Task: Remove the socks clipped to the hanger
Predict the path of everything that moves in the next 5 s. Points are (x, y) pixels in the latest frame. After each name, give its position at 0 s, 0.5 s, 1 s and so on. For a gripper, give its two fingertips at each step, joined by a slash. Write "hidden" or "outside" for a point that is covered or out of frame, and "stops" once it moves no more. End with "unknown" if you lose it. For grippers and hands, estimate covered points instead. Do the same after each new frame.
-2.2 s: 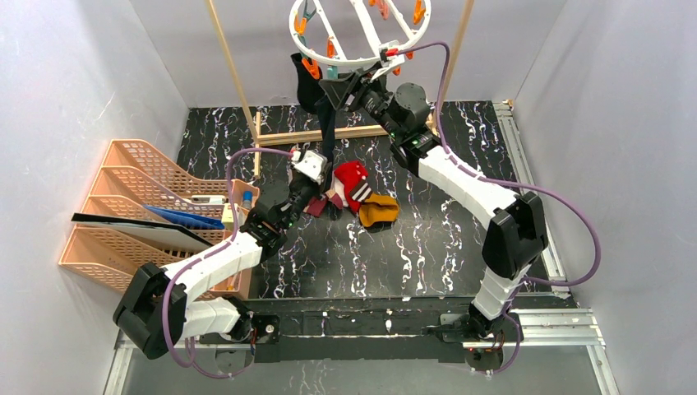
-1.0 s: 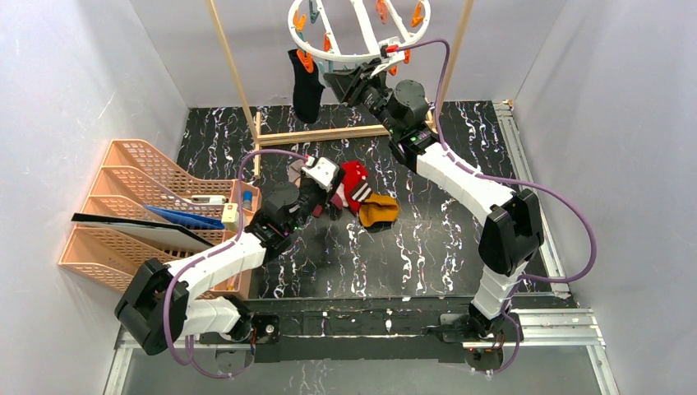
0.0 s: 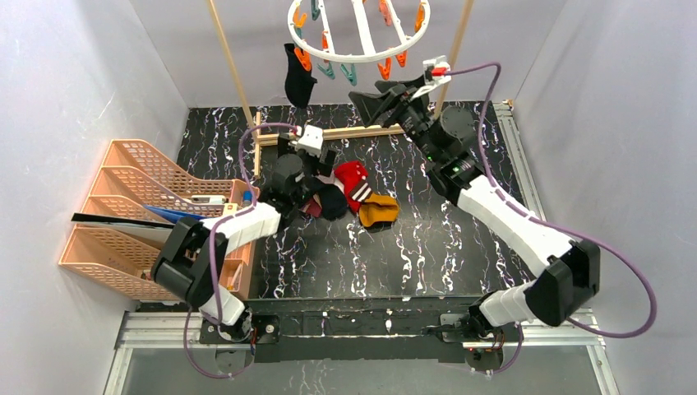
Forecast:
white round clip hanger: (358, 12) (359, 13) (360, 13) (360, 13) (364, 12) (350, 17) (357, 28) (350, 29) stops
black sock: (298, 77) (301, 78) (299, 73) (290, 64) (294, 78) (290, 84) (315, 114) (332, 125) (334, 128) (339, 131) (341, 133)
robot's left gripper: (296, 139)/(328, 148) (307, 104)/(337, 111) (290, 96)/(319, 96) (288, 91)/(289, 91) (294, 108)/(295, 108) (301, 105)/(302, 105) (334, 151)/(335, 152) (335, 158)/(336, 158) (339, 165)/(340, 166) (347, 177)/(347, 178) (348, 181)/(349, 182)
robot's right gripper: (351, 91)/(376, 81) (371, 108)/(398, 100) (373, 113)/(400, 104) (372, 116)/(399, 107) (370, 118)/(396, 109) (361, 125)/(385, 115) (349, 131)/(370, 120) (336, 107)/(359, 94) (345, 94)/(366, 84) (337, 105)/(349, 97) (341, 99)/(355, 94)

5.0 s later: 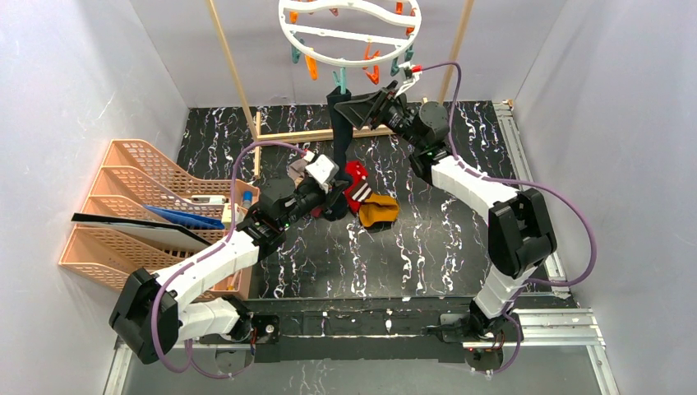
robot's right gripper: (336, 103)/(348, 98) (354, 87)/(374, 83) (345, 96)/(365, 91) (336, 86)/(354, 79) (335, 83)/(345, 78) (339, 81)/(342, 79) (344, 86)/(353, 81) (350, 96)/(352, 94) (351, 97)/(350, 94) (349, 90)/(346, 86) (350, 85)/(345, 81)

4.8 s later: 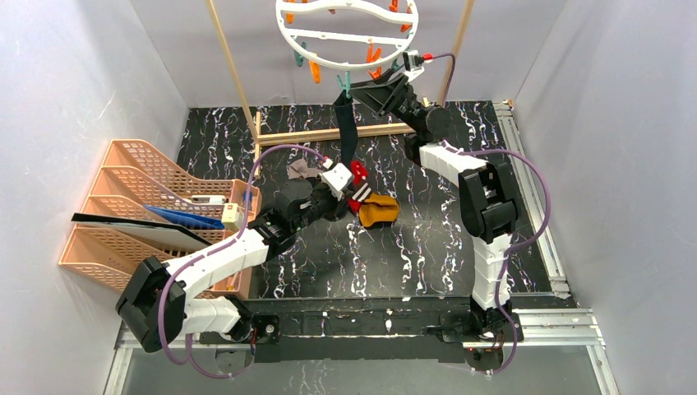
robot's right gripper: (349, 89)/(345, 85) (348, 87)/(343, 83) (344, 91)/(341, 88) (371, 79)/(383, 77) (349, 78)/(374, 79) (336, 75)/(365, 74) (320, 78)/(350, 74) (316, 80)/(348, 74) (321, 81)/(352, 75) (333, 77)/(363, 72) (339, 75)/(361, 72)

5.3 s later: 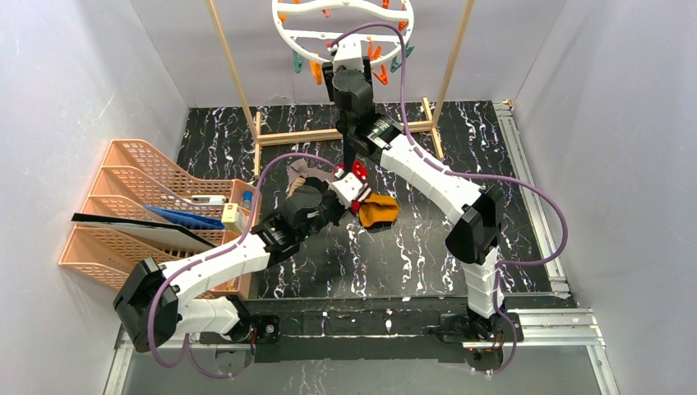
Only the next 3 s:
black sock: (348, 139) (342, 190) (340, 211) (348, 218) stops
robot's left gripper: (353, 194)/(353, 195) (353, 197)/(353, 197) (353, 200)/(354, 200) (346, 194)/(352, 201) (326, 177)/(354, 197) (295, 158)/(327, 168) (254, 154)/(285, 151)
robot's right gripper: (340, 75)/(360, 72) (346, 74)/(355, 72) (337, 74)/(364, 71) (331, 105)/(365, 97) (345, 151)/(375, 142) (358, 169)/(382, 159) (409, 149)/(435, 148)

